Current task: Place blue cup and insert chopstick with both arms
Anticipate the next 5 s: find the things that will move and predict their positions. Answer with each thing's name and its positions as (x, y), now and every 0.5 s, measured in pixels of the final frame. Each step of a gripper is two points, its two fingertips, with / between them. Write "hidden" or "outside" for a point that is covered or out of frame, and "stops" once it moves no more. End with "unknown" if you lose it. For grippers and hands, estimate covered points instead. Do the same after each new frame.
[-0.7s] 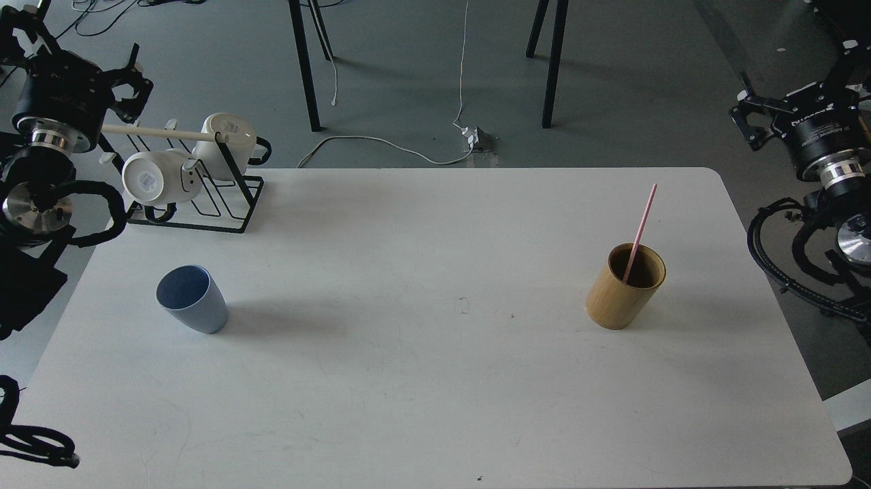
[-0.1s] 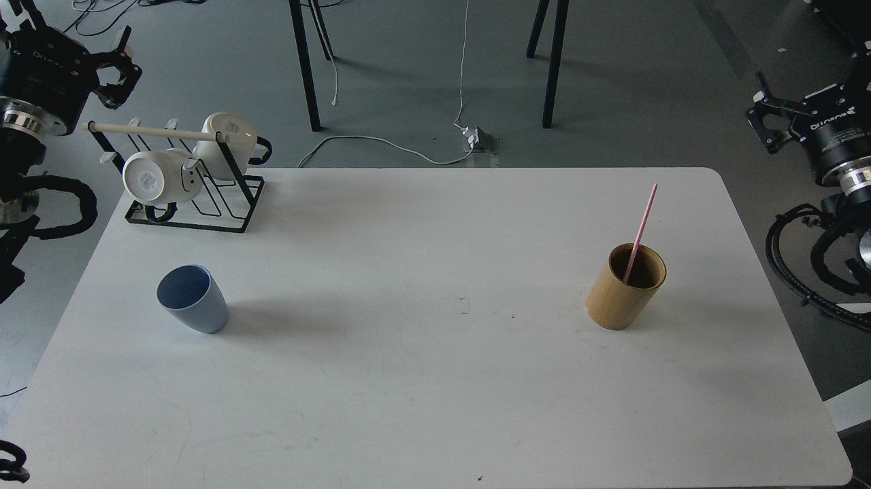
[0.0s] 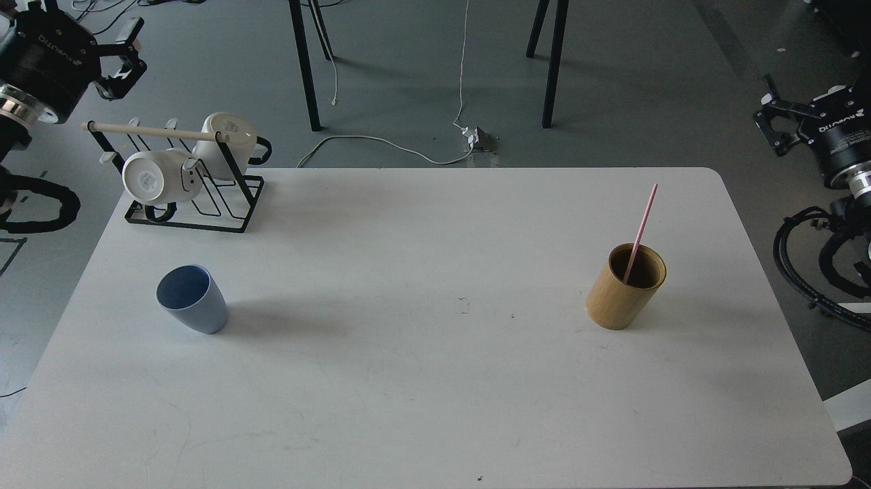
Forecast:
blue cup: (192, 299) (192, 299) (192, 299) (192, 299) (195, 299) (347, 290) (445, 292) (452, 313) (459, 333) stops
robot's left gripper: outside/(144, 33) (163, 36)/(147, 70) (202, 222)/(165, 207) (189, 275)/(162, 263) (173, 282)/(171, 282) (254, 214)/(253, 213) (476, 296)/(475, 293) (456, 301)/(454, 294) (459, 305)/(452, 287) (486, 132)/(452, 128) outside
robot's right gripper: (855, 35)/(771, 74) outside/(785, 69) outside/(810, 67) outside/(820, 71) outside/(822, 72) outside/(858, 57) outside outside outside outside (813, 34)/(799, 97)

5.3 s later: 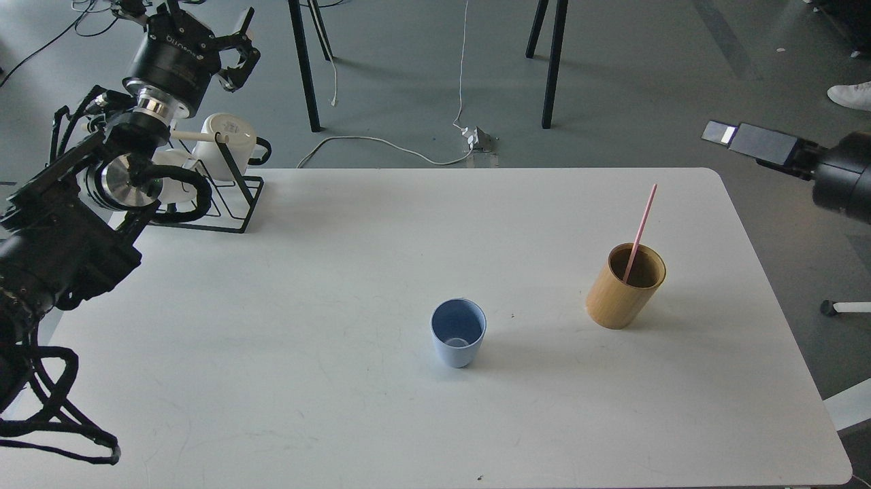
pink chopstick: (634, 251) (632, 251) (631, 250) (633, 206) (626, 108) (473, 186) (457, 242) (455, 264) (452, 283) (452, 295) (452, 295)
robot's left gripper: outside/(256, 25) (185, 14)/(243, 64) (180, 14)/(238, 63) (170, 11)/(230, 60) (163, 6)/(224, 56) (144, 0)/(207, 51) outside/(207, 50) outside/(207, 50) (145, 3)/(208, 53) (145, 3)/(208, 53) outside/(193, 37)
robot's right gripper: (701, 134)/(738, 147) (625, 222)/(655, 221) (622, 230)/(630, 229) (635, 220)/(635, 220) (642, 86)/(643, 86) (475, 154)/(475, 154) (452, 221)/(453, 220) (449, 251)/(452, 249) (449, 262)/(455, 259) (441, 223)/(479, 208) outside/(587, 7)

